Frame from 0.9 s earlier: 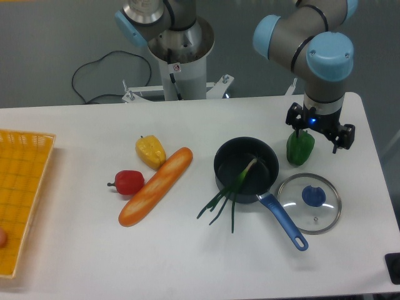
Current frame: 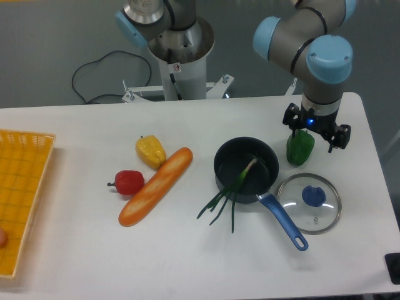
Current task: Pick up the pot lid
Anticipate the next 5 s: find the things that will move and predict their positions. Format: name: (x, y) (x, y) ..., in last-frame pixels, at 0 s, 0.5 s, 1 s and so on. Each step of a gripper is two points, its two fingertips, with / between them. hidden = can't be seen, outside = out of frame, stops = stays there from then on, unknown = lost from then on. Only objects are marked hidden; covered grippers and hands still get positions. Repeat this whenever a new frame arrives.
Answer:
gripper: (330, 150)/(297, 135) (326, 147)/(294, 133) (331, 146)/(296, 134) (338, 154)/(302, 146) (338, 162)/(303, 154) (350, 168)/(315, 163) (351, 176)/(316, 174) (346, 181)/(312, 179) (341, 192)/(307, 189) (336, 197)/(302, 194) (335, 197)/(302, 195)

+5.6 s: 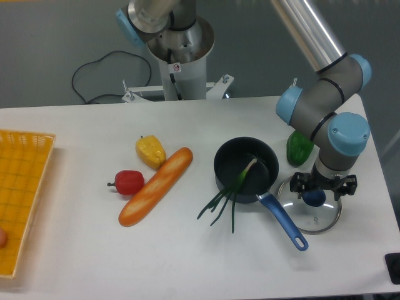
glass pot lid with blue knob: (309, 203) (309, 203) (309, 203) (310, 203) (311, 203) (314, 203) (319, 202) (321, 195) (322, 187) (319, 179) (308, 175)
gripper: (335, 197)/(301, 195) (334, 198)/(300, 196) (333, 201)/(299, 198) (331, 201)/(300, 199) (327, 202)/(304, 201) (329, 203)/(307, 202) (334, 201)/(313, 200) (334, 194)/(313, 192) (339, 185)/(316, 183) (335, 178)/(312, 175) (323, 174)/(300, 170)

